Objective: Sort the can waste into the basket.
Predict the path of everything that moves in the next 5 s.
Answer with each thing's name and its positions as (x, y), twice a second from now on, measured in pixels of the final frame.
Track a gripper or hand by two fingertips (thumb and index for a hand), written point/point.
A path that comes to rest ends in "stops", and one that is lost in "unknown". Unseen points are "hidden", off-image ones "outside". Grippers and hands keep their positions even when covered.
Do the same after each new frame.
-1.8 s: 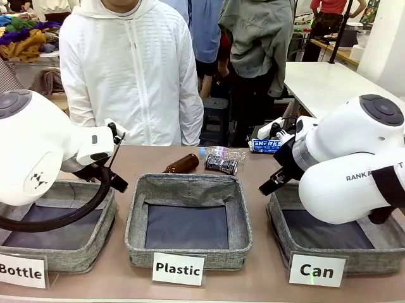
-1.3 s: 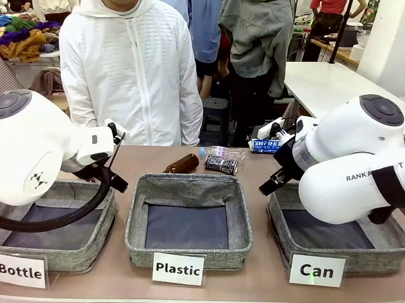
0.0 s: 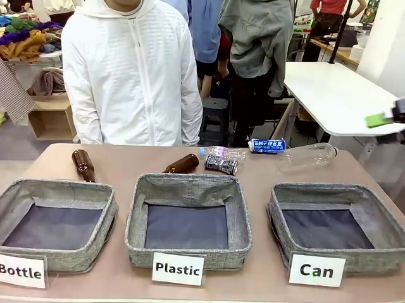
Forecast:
large clear plastic bottle: (306, 157) (306, 157) (306, 157) (306, 157) (306, 157) (299, 153) (246, 151) (213, 190) (180, 229) (181, 233) (182, 236)
hand on the right: outside (199, 131)/(204, 134) (226, 128)/(233, 132) (264, 141)/(279, 147) (280, 153)/(302, 166) (272, 151)/(289, 161) (217, 137)/(223, 147) (185, 158)/(186, 172) (153, 179)/(149, 196) (160, 128)/(155, 138) (169, 123)/(169, 128)
robot's left gripper: (1, 129)/outside outside stops
robot's right gripper: (377, 143)/(368, 124) (397, 170)/(391, 144) (395, 172)/(388, 145) (358, 142)/(332, 131) outside/(404, 130) outside outside outside (363, 147)/(337, 149) (375, 143)/(350, 143) (317, 116)/(308, 129)

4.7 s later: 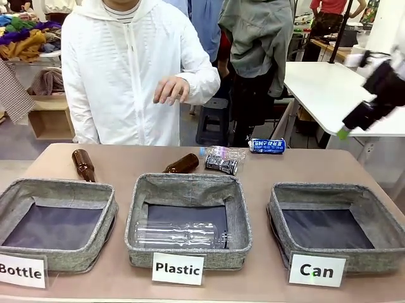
small plastic bottle with blue cap: (223, 153) (223, 153) (223, 153) (223, 153) (223, 153) (223, 153) (223, 153) (223, 153) (224, 152) (210, 146) (197, 150)
hand on the right: (161, 97)/(155, 102) (173, 141)/(178, 145) outside outside outside (192, 140)/(195, 143) (200, 127)/(204, 132) (210, 137)/(214, 145) (221, 148)/(225, 158) (208, 140)/(211, 152) (196, 141)/(196, 153)
robot's right gripper: (360, 131)/(338, 136) (305, 113)/(306, 128) (294, 100)/(303, 119) (291, 105)/(300, 123) (279, 122)/(286, 136) (272, 137)/(278, 148) (317, 111)/(323, 119) (386, 122)/(392, 122) (388, 148)/(394, 148) (373, 136)/(379, 138) (327, 116)/(329, 123)

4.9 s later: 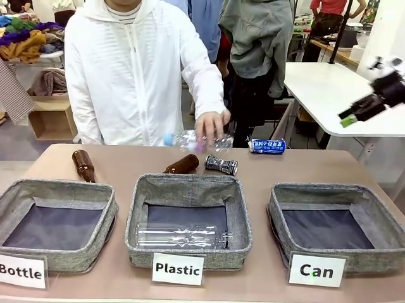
small plastic bottle with blue cap: (199, 141) (186, 185) (190, 205) (196, 217) stops
blue drink can: (267, 146) (267, 146) (267, 146) (267, 146) (267, 146) (267, 146) (270, 143) (289, 122) (333, 100) (369, 133) (372, 197)
hand on the left: outside outside outside outside outside outside outside (122, 145)/(119, 151) (147, 124)/(146, 132) (183, 152)/(179, 163) (182, 161)/(189, 172)
hand on the right: (198, 134)/(199, 147) (186, 165)/(184, 175) (180, 143)/(175, 153) (172, 109)/(167, 119) (176, 130)/(176, 135) outside outside outside outside outside outside
robot's right gripper: (338, 118)/(340, 125) (303, 113)/(309, 124) (301, 111)/(308, 124) (274, 132)/(280, 144) (270, 141)/(275, 152) (272, 150)/(274, 156) (273, 151)/(275, 156) (291, 128)/(294, 132) (337, 101)/(345, 102) (382, 141)/(394, 139) (376, 201)/(389, 206)

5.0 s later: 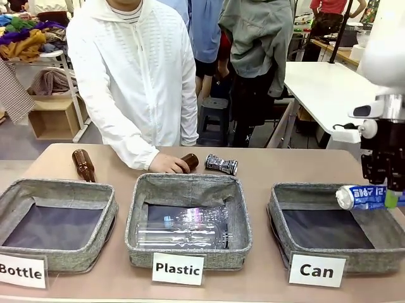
blue drink can: (372, 197) (372, 195) (377, 216) (379, 225) (372, 228) (364, 230) (356, 229) (351, 229) stops
brown glass bottle: (180, 167) (157, 150) (85, 173) (40, 213) (32, 231) (32, 238) stops
hand on the left: (182, 161)/(189, 172) (160, 141)/(170, 154) (99, 163)/(92, 182) (57, 204)/(40, 224) (51, 202)/(37, 215) (52, 193)/(40, 201) outside outside outside outside (113, 130)/(108, 138)
robot's right gripper: (376, 201)/(389, 206) (370, 190)/(396, 203) (367, 188)/(393, 202) (336, 148)/(355, 161) (319, 117)/(334, 115) (320, 116)/(336, 110) (320, 116)/(336, 110) (320, 116)/(336, 110) (320, 116)/(336, 110) (287, 109)/(287, 113) (248, 134)/(242, 142)

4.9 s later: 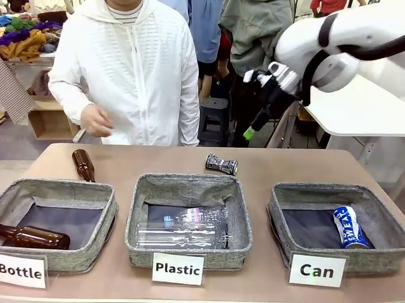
crushed black can: (221, 165) (221, 165) (221, 165) (221, 165) (221, 165) (221, 165) (223, 163) (224, 162) (226, 160) (242, 150) (311, 161)
brown glass bottle: (84, 166) (86, 166) (87, 166) (80, 174) (67, 188) (54, 201) (51, 207) (50, 212) (49, 216) stops
hand on the left: (114, 127)/(111, 134) (108, 143)/(98, 152) (102, 159)/(85, 169) (90, 172)/(72, 185) (74, 183)/(60, 199) (59, 194)/(47, 213) (65, 172)/(58, 188) (78, 142)/(73, 154) (90, 112)/(89, 119) (117, 138)/(113, 144) outside
robot's right gripper: (252, 128)/(246, 136) (244, 137)/(239, 145) (231, 138)/(224, 148) (221, 151)/(212, 163) (218, 156)/(209, 169) (219, 159)/(210, 171) (220, 159)/(210, 171) (216, 165)/(213, 170) (219, 162)/(217, 164) (237, 150)/(234, 155) (297, 166)/(303, 170)

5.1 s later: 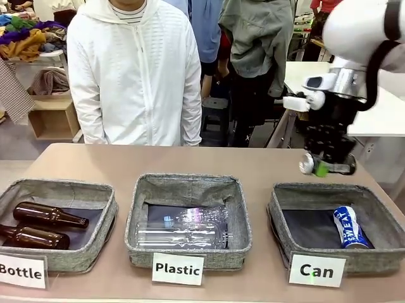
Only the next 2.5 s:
crushed black can: (328, 165) (333, 191) (335, 224) (340, 227) stops
robot's right gripper: (310, 172)/(318, 177) (310, 184)/(329, 197) (308, 179)/(327, 193) (300, 146)/(316, 147) (300, 142)/(317, 139) (300, 144)/(318, 141)

